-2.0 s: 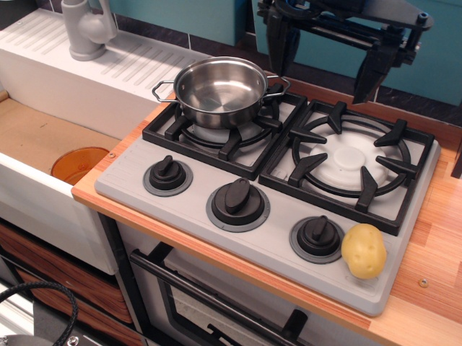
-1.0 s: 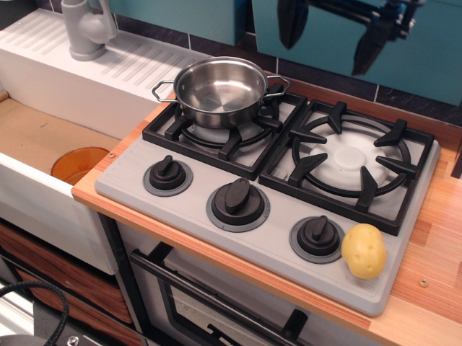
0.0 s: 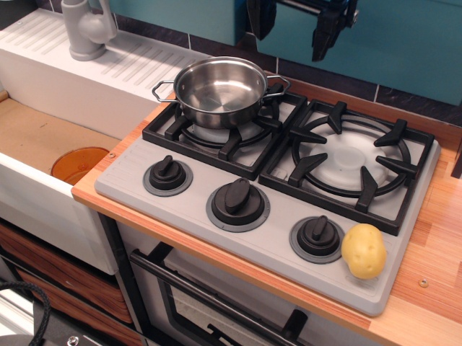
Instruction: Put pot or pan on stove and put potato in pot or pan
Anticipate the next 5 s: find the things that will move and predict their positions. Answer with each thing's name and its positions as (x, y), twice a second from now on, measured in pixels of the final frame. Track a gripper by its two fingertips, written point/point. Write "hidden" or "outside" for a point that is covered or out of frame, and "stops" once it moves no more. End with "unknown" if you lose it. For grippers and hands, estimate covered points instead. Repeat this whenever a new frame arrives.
silver metal pot: (221, 92) (221, 92) (221, 92) (221, 92) (221, 92) (220, 99) (218, 110) (250, 90) (287, 94) (325, 98) (362, 102)
black robot gripper: (260, 40)/(317, 61) (248, 58)/(300, 77) (245, 75)/(290, 92) (243, 91)/(281, 106) (242, 108)/(272, 120) (245, 116)/(266, 126) (250, 118)/(263, 125) (292, 102)/(305, 109) (329, 108)/(342, 115) (366, 114)/(378, 121) (403, 120)/(415, 127)

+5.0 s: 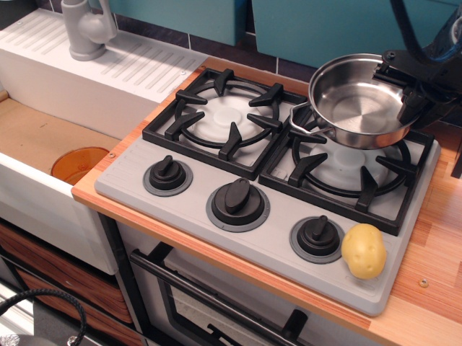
silver metal pot: (362, 102) (362, 114) (362, 130) (362, 136) stops
yellow toy potato: (364, 251) (364, 251) (364, 251) (364, 251) (364, 251) (364, 251) (364, 251) (364, 251) (364, 251) (374, 254) (380, 257)
black robot gripper: (403, 120)/(415, 127) (393, 123)/(420, 134) (377, 123)/(428, 143) (378, 107)/(446, 132) (373, 112)/(444, 136) (357, 144)/(430, 165) (356, 207)/(427, 223) (346, 247)/(416, 264) (344, 260)/(411, 274) (353, 259)/(401, 269) (359, 261)/(406, 271)

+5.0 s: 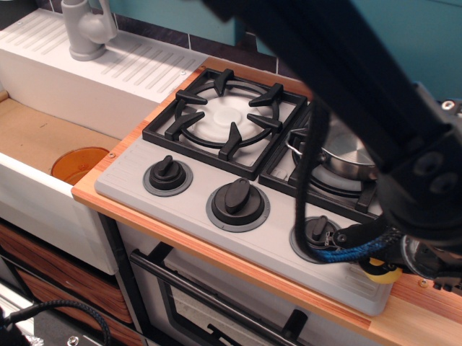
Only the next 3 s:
yellow toy potato: (380, 257) (391, 240) (399, 161) (391, 113) (374, 118) (373, 131) (381, 129)
black robot gripper: (359, 261)/(406, 271) (365, 242)/(418, 254) (366, 165)/(423, 179) (357, 120)/(412, 132) (345, 114)/(402, 125) (327, 102)/(390, 114) (301, 76)/(365, 89)

